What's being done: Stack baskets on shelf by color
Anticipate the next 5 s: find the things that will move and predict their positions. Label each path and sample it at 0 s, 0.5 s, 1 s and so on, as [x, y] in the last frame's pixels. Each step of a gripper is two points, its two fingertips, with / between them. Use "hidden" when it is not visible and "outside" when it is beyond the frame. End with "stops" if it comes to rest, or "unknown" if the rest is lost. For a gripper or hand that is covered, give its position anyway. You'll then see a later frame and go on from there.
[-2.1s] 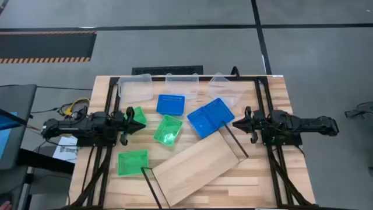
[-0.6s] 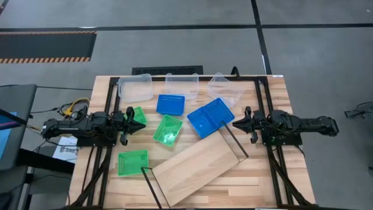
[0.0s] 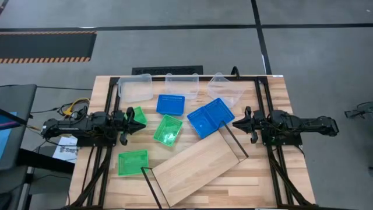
robot's left gripper: [146, 127]/[146, 127] [145, 119]/[145, 119] [130, 94]/[128, 95] [138, 80]/[138, 81] [141, 68]/[145, 69] [139, 65]/[143, 66] [136, 70]/[140, 74] [138, 73]/[140, 76] [136, 75]/[138, 79] [136, 77]/[136, 77] [135, 79]/[135, 79]
robot's right gripper: [232, 125]/[232, 123] [232, 125]/[232, 123] [233, 123]/[232, 121] [238, 116]/[238, 115] [239, 115]/[238, 114] [238, 116]/[237, 115] stops

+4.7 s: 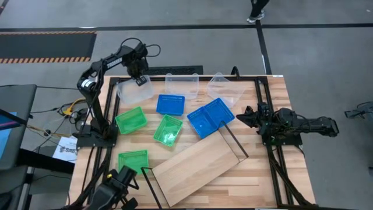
clear plastic basket: [136, 90] [136, 91] [136, 91] [136, 91] [136, 91] [136, 91] [136, 82] [141, 73] [162, 81] [174, 107] [192, 135]
robot's left gripper: [136, 79]/[136, 79] [136, 76]/[137, 76] [142, 61]/[145, 66] [136, 67]/[142, 75] [136, 73]/[141, 80] [136, 77]/[137, 78] [133, 71]/[133, 71] [132, 61]/[132, 61] [150, 71]/[150, 71] [160, 99]/[160, 99] [177, 126]/[177, 126]

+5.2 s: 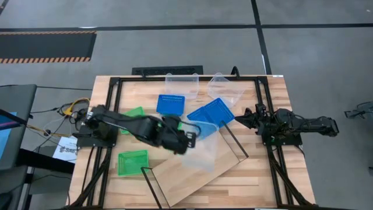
clear plastic basket: [200, 146] [206, 149] [211, 151] [214, 153] stops
robot's left gripper: [185, 136]/[185, 136] [193, 144]/[193, 144] [199, 149]/[200, 149] [203, 151]/[210, 149] [211, 139]/[218, 142] [200, 125]/[207, 129] [194, 123]/[200, 129] [186, 117]/[192, 124] [184, 117]/[191, 124] stops
robot's right gripper: [235, 119]/[235, 118] [235, 119]/[234, 118] [235, 120]/[234, 118] [236, 122]/[235, 120] [243, 117]/[242, 115] [237, 135]/[236, 133] [238, 168]/[237, 165] [234, 177]/[233, 174] [226, 176]/[225, 173] [224, 174]/[220, 166] [223, 173]/[221, 168]

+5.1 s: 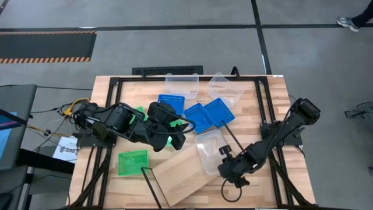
robot's left gripper: [181, 117]/[188, 124] [181, 117]/[188, 124] [181, 117]/[187, 124] [181, 117]/[187, 124] [181, 117]/[187, 123] [183, 102]/[190, 108] [183, 75]/[188, 81] [183, 72]/[186, 78] [186, 84]/[189, 90] [188, 90]/[192, 96] [187, 91]/[190, 96]
robot's right gripper: [224, 172]/[222, 168] [229, 170]/[229, 169] [233, 167]/[233, 166] [235, 166]/[234, 164] [237, 169]/[233, 163] [239, 157]/[236, 149] [245, 132]/[244, 124] [246, 123]/[246, 115] stops

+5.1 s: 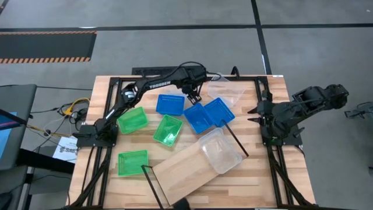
clear plastic basket: [181, 86] [180, 86] [173, 93] [171, 90] [195, 100] [215, 111] [218, 129] [218, 142] stops
blue plastic basket: [171, 105] [171, 105] [166, 120] stops
green plastic basket: [168, 130] [168, 130] [161, 143] stops
robot's left gripper: [188, 90]/[191, 95] [186, 93]/[190, 97] [187, 95]/[187, 95] [187, 88]/[187, 88] [199, 102]/[199, 102] [207, 132]/[207, 132] [212, 150]/[212, 150] [211, 159]/[211, 159] [209, 158]/[209, 158] stops
robot's right gripper: [248, 120]/[248, 113] [249, 120]/[249, 113] [249, 119]/[249, 113] [250, 118]/[250, 112] [251, 113]/[252, 108] [252, 108]/[254, 103] [253, 108]/[255, 103] stops

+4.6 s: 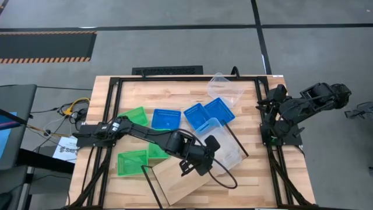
clear plastic basket: [220, 151] [220, 151] [219, 151] [218, 150] [217, 149] [216, 147] [215, 145] stops
robot's left gripper: [209, 158]/[209, 158] [208, 159]/[208, 159] [207, 158]/[207, 158] [207, 157]/[207, 157] [209, 154]/[205, 156] [210, 151]/[207, 154] [207, 126]/[208, 129] [196, 119]/[196, 119] [196, 122]/[197, 122] [194, 117]/[194, 117] [200, 129]/[200, 129]
robot's right gripper: [255, 108]/[257, 103] [255, 108]/[257, 103] [255, 108]/[257, 103] [255, 108]/[257, 104] [255, 108]/[257, 104] [255, 108]/[257, 104] [232, 129]/[233, 124] [222, 157]/[224, 151] [225, 156]/[226, 151] [239, 153]/[239, 149] [241, 160]/[241, 156]

